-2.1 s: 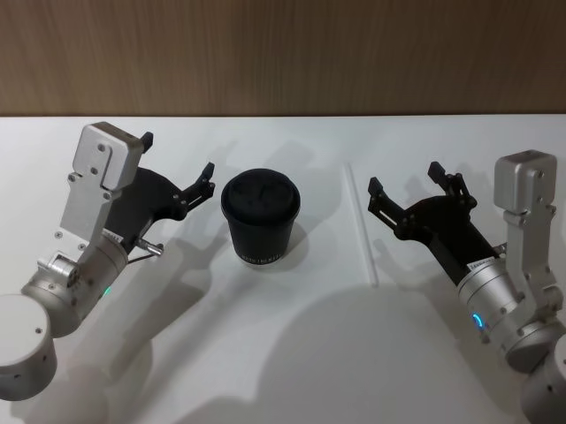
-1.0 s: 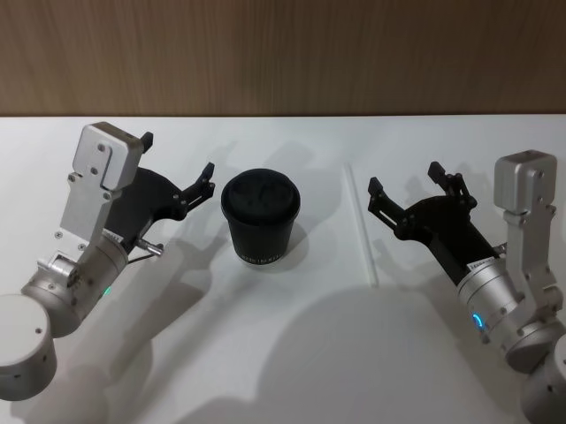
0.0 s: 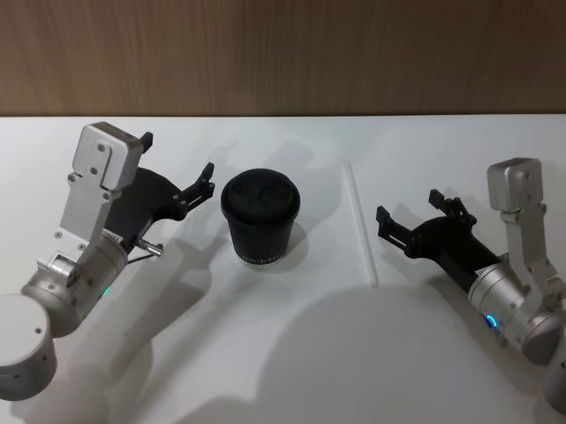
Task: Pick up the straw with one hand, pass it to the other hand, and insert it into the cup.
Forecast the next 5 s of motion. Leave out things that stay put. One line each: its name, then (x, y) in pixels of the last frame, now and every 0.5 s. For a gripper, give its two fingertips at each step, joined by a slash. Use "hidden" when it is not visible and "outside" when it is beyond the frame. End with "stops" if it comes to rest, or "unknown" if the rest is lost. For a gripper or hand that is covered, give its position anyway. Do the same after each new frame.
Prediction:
white straw: (361, 224) (361, 224) (361, 224) (361, 224) (361, 224) (358, 224) (353, 223) (348, 223) (350, 219) (365, 203) (392, 141)
robot's right gripper: (381, 207)/(433, 190) (378, 220)/(428, 202) (373, 225)/(422, 204) (361, 238)/(409, 215) (351, 249)/(398, 224) (351, 251)/(390, 229) (357, 251)/(374, 241) (361, 254)/(369, 249) (366, 254)/(371, 251) (385, 231)/(388, 230) (416, 172)/(418, 171)

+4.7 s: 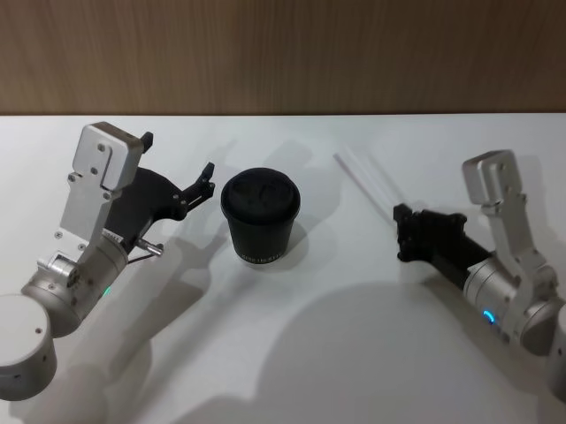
white straw: (380, 188) (400, 110) (406, 65) (405, 28) (370, 23) (329, 26) (287, 29) (261, 30) (257, 28) stops
robot's left gripper: (150, 136)/(209, 166) (150, 136)/(209, 166) (150, 136)/(209, 166) (150, 136)/(209, 166) (150, 136)/(209, 166) (150, 136)/(209, 166) (150, 136)/(209, 166) (146, 123)/(206, 152) (146, 89)/(207, 117) (156, 37)/(214, 64) outside/(232, 9)
robot's right gripper: (397, 209)/(399, 208) (426, 147)/(428, 146) (443, 94)/(445, 93) (439, 67)/(441, 66) (404, 66)/(405, 64) (342, 71)/(343, 69) (309, 66)/(310, 64) (298, 62)/(299, 60) (295, 61)/(296, 59) stops

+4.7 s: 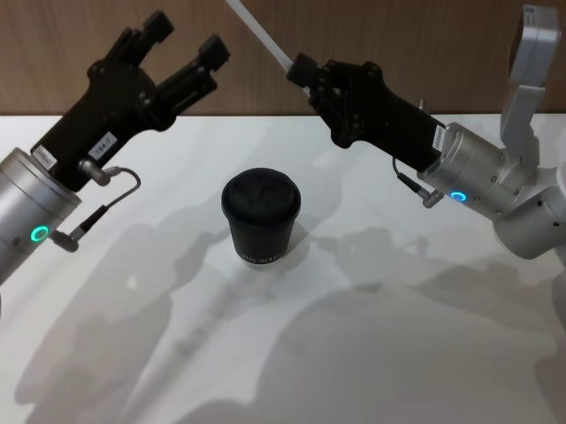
white straw: (256, 27) (256, 27) (256, 27) (256, 27) (256, 27) (256, 27) (256, 27) (255, 28) (254, 29) (245, 33) (230, 40)
robot's left gripper: (165, 15)/(220, 41) outside outside outside outside outside outside outside outside outside outside
robot's right gripper: (294, 60)/(295, 58) (294, 60)/(295, 58) (294, 60)/(295, 58) (294, 60)/(295, 58) (294, 60)/(295, 58) (294, 60)/(295, 58) (294, 60)/(295, 58) (294, 60)/(295, 58) (294, 60)/(295, 58) (291, 62)/(294, 55) (281, 71)/(296, 42)

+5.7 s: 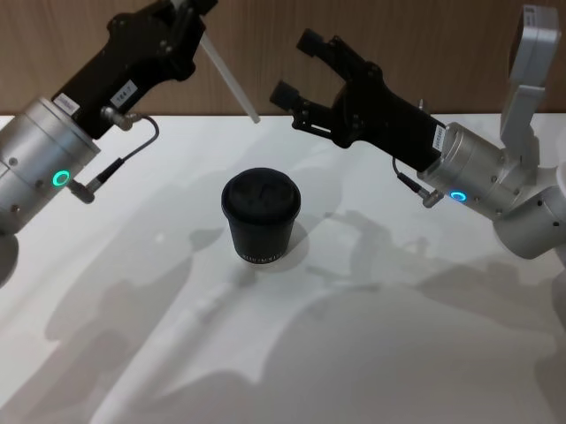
white straw: (210, 49) (197, 69) (199, 80) (200, 85) (206, 92) (213, 95) (219, 99) (225, 104) (228, 123) (230, 149) (231, 160)
robot's left gripper: outside (205, 20)/(208, 22) (214, 49)/(217, 50) (216, 61)/(218, 62) (225, 68)/(227, 69) (234, 71)/(236, 73) (237, 75)/(239, 76) (239, 80)/(242, 82) (240, 84)/(254, 92) (220, 95)/(258, 114) (200, 111)/(250, 135)
robot's right gripper: (276, 84)/(303, 32) (276, 84)/(303, 32) (276, 84)/(303, 32) (276, 84)/(303, 32) (276, 84)/(303, 32) (276, 84)/(303, 32) (276, 84)/(303, 32) (276, 84)/(303, 32) (276, 84)/(303, 32) (271, 82)/(299, 29) (268, 100)/(298, 49)

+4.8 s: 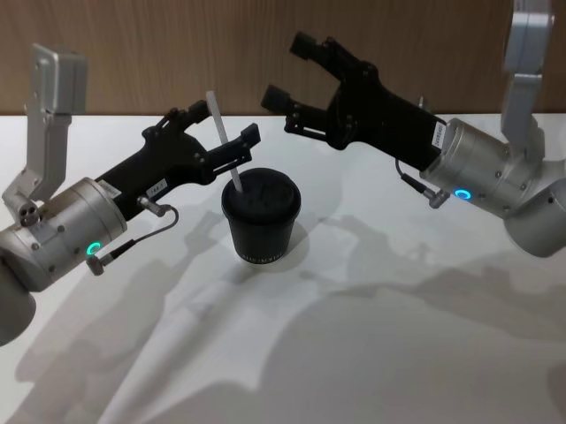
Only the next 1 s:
robot's left gripper: (206, 105)/(255, 129) (195, 117)/(244, 140) (184, 121)/(232, 146)
robot's right gripper: (266, 88)/(295, 35) (273, 122)/(305, 74) (275, 149)/(312, 103)

